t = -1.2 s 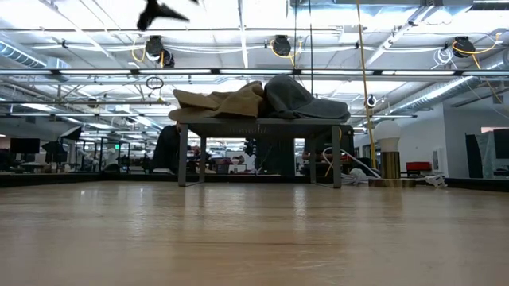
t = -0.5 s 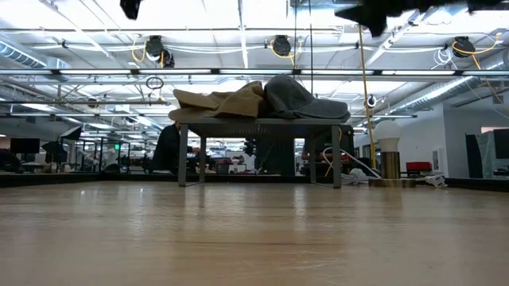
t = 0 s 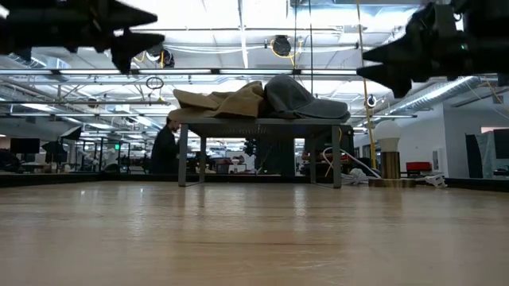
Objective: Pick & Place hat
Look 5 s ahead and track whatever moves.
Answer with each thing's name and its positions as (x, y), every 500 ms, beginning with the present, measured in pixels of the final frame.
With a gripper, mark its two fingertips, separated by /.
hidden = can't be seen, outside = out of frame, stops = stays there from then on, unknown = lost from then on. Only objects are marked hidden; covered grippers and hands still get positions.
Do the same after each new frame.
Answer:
robot's left gripper: (166, 32)/(159, 14) (156, 53)/(148, 36) (150, 50)/(142, 33) (135, 47)/(122, 30) (130, 61)/(118, 44) (135, 84)/(131, 69) stops
robot's right gripper: (360, 51)/(355, 66) (370, 71)/(365, 83) (381, 72)/(375, 83) (390, 85)/(385, 96) (391, 91)/(386, 103) (389, 81)/(384, 93) (388, 66)/(383, 80) stops

